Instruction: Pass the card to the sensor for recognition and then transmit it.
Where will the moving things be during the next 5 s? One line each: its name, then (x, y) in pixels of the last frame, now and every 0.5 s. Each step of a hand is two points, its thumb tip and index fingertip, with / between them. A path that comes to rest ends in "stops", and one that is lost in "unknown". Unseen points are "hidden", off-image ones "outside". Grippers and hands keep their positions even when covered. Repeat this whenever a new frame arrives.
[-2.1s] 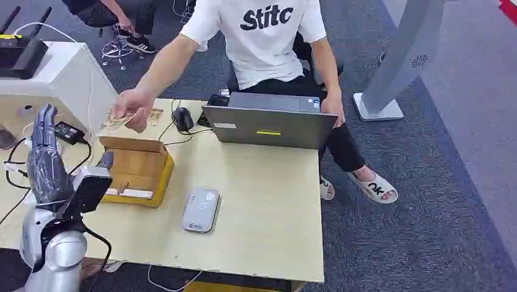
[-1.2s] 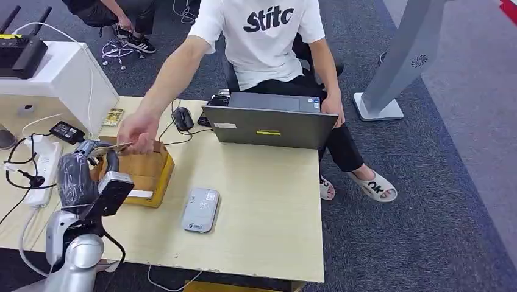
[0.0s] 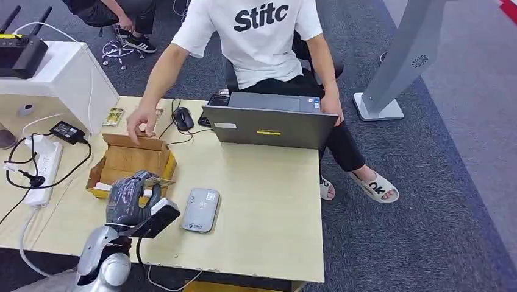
gold patterned card: (159, 181) (166, 194) (179, 201) (180, 205) (178, 207) (167, 197) (142, 166) (115, 141) (108, 125) (113, 128) (121, 135)
grey card reader: (200, 210) (200, 210) (188, 208) stops
robot hand: (157, 185)/(155, 177) (165, 198)/(162, 188) (177, 205)/(176, 195) (179, 209)/(179, 199) (178, 211)/(177, 202) (167, 200)/(166, 191) (142, 169)/(141, 162) (121, 146)/(120, 138) (110, 130)/(109, 120) (111, 133)/(106, 107) (114, 141)/(104, 95)
human hand on the left: (150, 135)/(137, 144) (212, 186)/(200, 202) (199, 173)/(186, 184) (183, 111)/(174, 113) (145, 109)/(145, 115) (124, 109)/(130, 116) (130, 109)/(136, 115) (122, 99)/(130, 108) (106, 110)/(114, 122) (103, 118)/(113, 129) (105, 122)/(116, 132)
human hand on the right: (325, 115)/(335, 126) (325, 115)/(336, 124) (325, 115)/(336, 125) (325, 116)/(335, 128) (331, 127)/(337, 137) (335, 128)/(339, 138) (338, 115)/(342, 124) (339, 117)/(344, 126) (334, 128)/(338, 138) (332, 132)/(335, 141) (331, 134)/(333, 143)

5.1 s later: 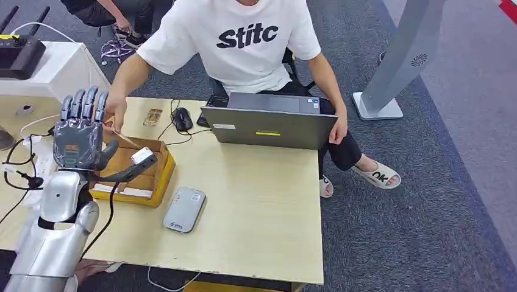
gold patterned card: (122, 136) (123, 175) (122, 186) stops
robot hand: (115, 142)/(104, 93) (103, 152)/(85, 104) (78, 173)/(44, 128) (53, 217)/(10, 189) (33, 237)/(1, 223) (28, 220)/(0, 207) (58, 202)/(30, 174) (105, 194)/(96, 144) (122, 196)/(122, 148) (127, 197)/(128, 150) (129, 197)/(132, 158)
human hand on the left: (106, 123)/(116, 133) (116, 167)/(125, 177) (127, 190)/(123, 198) (142, 145)/(135, 155) (154, 117)/(146, 122) (157, 122)/(147, 124) (156, 122)/(146, 124) (155, 122)/(146, 124) (151, 124)/(140, 128) (143, 132)/(128, 145) (140, 136)/(130, 143)

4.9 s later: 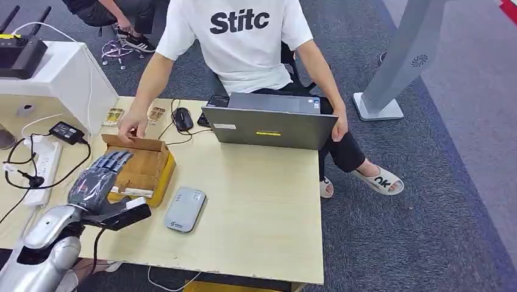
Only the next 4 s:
gold patterned card: (124, 186) (124, 186) (122, 184) (119, 181) (117, 178) (87, 150) (49, 115) (103, 106) (172, 104)
robot hand: (129, 198)/(132, 154) (129, 193)/(132, 175) (126, 189)/(129, 177) (123, 185)/(125, 175) (119, 181)/(121, 172) (85, 155)/(85, 145) (44, 123)/(41, 111) (33, 153)/(16, 118) (28, 220)/(0, 202)
human hand on the left: (140, 136)/(130, 143) (139, 137)/(130, 143) (139, 137)/(130, 144) (139, 137)/(130, 144) (139, 136)/(129, 144) (99, 125)/(97, 132) (50, 111)/(57, 118) (98, 98)/(102, 109) (176, 102)/(172, 108)

